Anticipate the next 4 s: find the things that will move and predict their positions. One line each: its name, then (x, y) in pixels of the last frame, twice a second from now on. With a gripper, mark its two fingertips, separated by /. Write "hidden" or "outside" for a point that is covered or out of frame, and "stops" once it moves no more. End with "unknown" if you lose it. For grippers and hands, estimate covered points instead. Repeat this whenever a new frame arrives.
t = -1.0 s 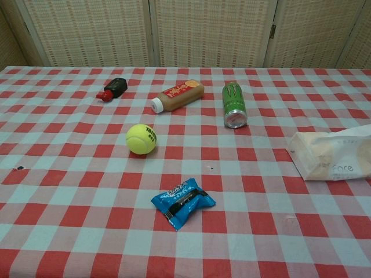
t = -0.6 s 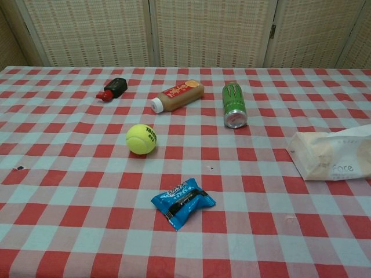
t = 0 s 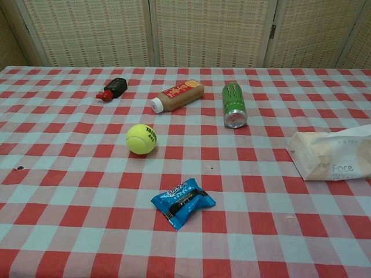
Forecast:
white tissue: (349, 134) (349, 134) (348, 135) (349, 134) (349, 134) (349, 134) (350, 132) (355, 112) (361, 69)
black gripper: outside outside (353, 113)/(365, 135) (350, 118)/(364, 142) (355, 124)/(363, 143) (367, 129)/(367, 136) (367, 127)/(369, 131) (370, 116)/(370, 120) outside

